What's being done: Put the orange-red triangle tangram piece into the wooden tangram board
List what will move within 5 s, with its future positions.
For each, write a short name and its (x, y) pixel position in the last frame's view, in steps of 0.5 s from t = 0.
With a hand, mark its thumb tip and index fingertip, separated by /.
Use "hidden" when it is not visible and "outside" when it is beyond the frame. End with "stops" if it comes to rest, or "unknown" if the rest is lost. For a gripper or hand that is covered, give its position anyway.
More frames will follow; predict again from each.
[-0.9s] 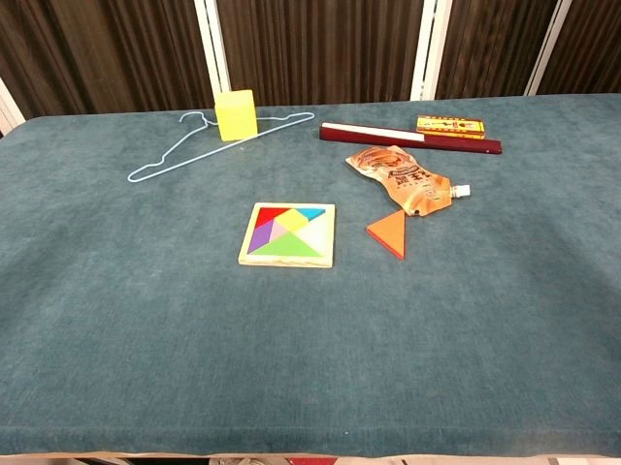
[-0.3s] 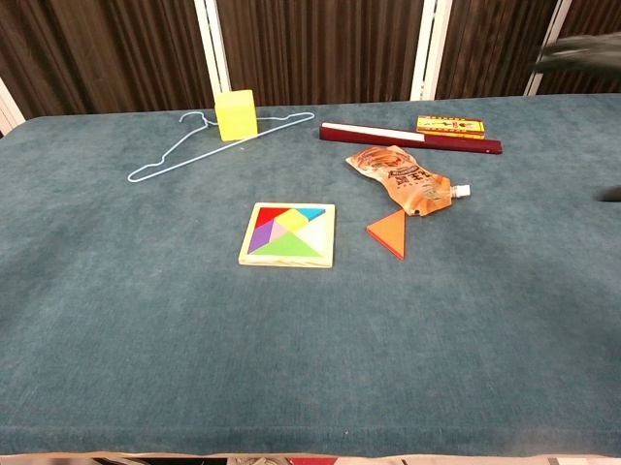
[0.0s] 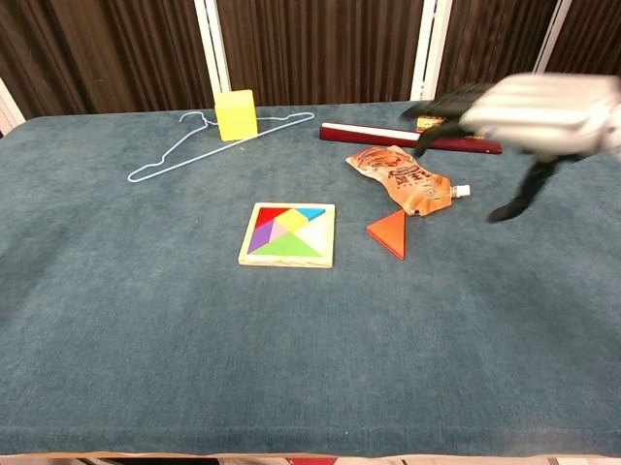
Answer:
orange-red triangle tangram piece: (390, 232) (390, 232) (390, 232) (391, 233) (395, 234) (390, 227) (349, 204) (321, 208) (310, 216) (310, 221) (311, 225)
five-fingered robot hand: (490, 218)/(416, 154) (452, 230)/(394, 197) (419, 237)/(377, 214) (414, 240)/(378, 220) (412, 239)/(382, 222) (405, 232)/(378, 213) (365, 209)/(338, 189) (337, 210)/(310, 191) (326, 218)/(299, 200) (325, 222)/(298, 204) (327, 226)/(298, 207)

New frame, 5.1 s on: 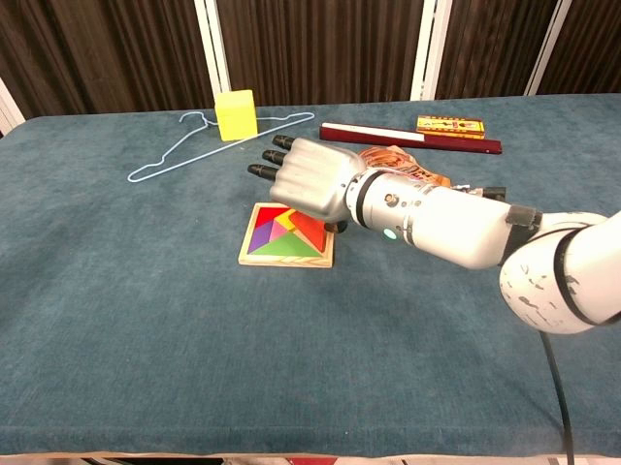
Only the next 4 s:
five-fingered robot hand: (327, 227)/(298, 208) (328, 232)/(296, 211) (330, 202)/(299, 184) (330, 207)/(305, 194) (329, 216)/(305, 203) (331, 219)/(308, 206) (334, 220)/(309, 207) (369, 212)/(336, 175) (511, 202)/(461, 85)

